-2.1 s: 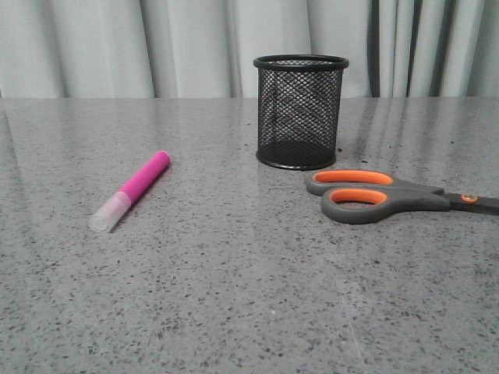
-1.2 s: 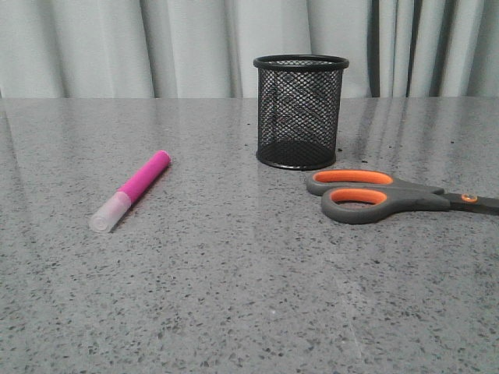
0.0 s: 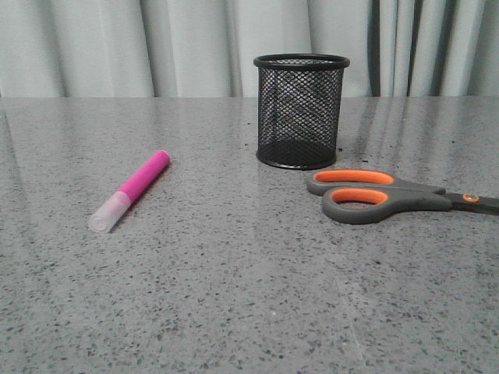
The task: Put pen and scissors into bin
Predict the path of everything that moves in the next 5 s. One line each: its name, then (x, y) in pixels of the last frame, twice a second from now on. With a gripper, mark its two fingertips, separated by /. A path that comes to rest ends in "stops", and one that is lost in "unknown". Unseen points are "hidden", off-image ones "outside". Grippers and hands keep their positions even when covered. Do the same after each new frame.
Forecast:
pink pen: (131, 191) (131, 191) (131, 191) (131, 191) (131, 191) (131, 191) (126, 189) (121, 114) (186, 9) (267, 26) (288, 71)
robot's left gripper: outside outside outside outside (104, 111)/(132, 116) (144, 157)/(170, 165) (150, 171)/(170, 178) (150, 143)/(156, 145) outside outside (361, 7)/(370, 8)

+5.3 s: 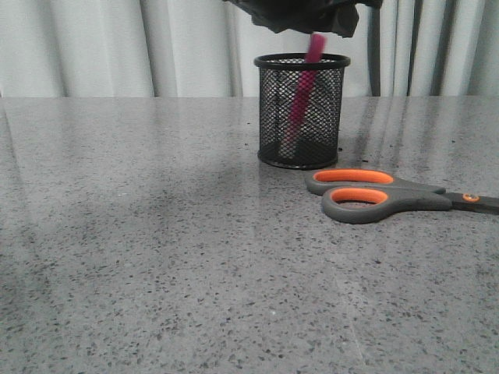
grey and orange scissors: (404, 197) (404, 197) (404, 197) (404, 197) (404, 197) (404, 196) (402, 193) (394, 169) (410, 75) (394, 6) (338, 6)
robot's left gripper: (339, 21)/(369, 24) outside outside outside stops
robot's right gripper: outside outside outside outside (462, 201)/(460, 172) (432, 208)/(433, 181) (426, 216)/(426, 193) (413, 195)/(414, 184) (398, 19)/(408, 12) outside outside

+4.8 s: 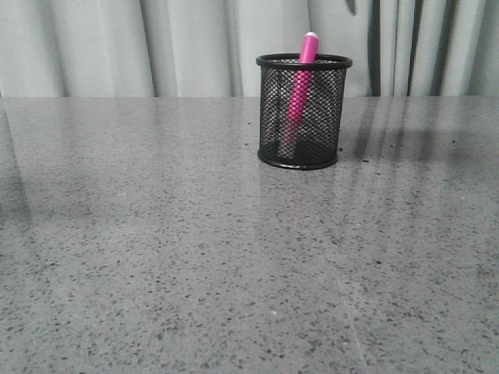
grey and orange scissors: (350, 4) (319, 10) (292, 14) (286, 16) (279, 18) (268, 13) (285, 9) (300, 7) (310, 8) (308, 10) (306, 17)
robot's right gripper: outside outside outside outside (250, 11)/(263, 1) outside outside outside outside outside outside

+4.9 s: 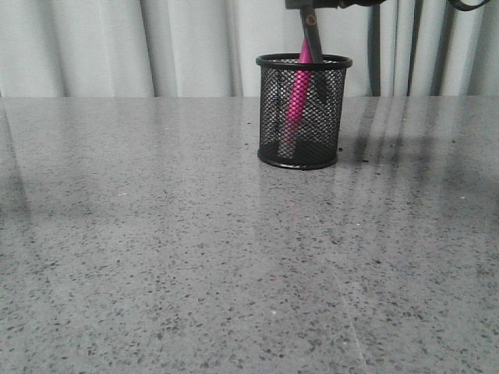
grey and orange scissors: (310, 14) (300, 29) (302, 41) (298, 49) (286, 59) stops
robot's right gripper: outside (278, 20)/(297, 17) (278, 36)/(296, 32) (275, 36)/(299, 31) (269, 31)/(306, 24) outside outside outside stops

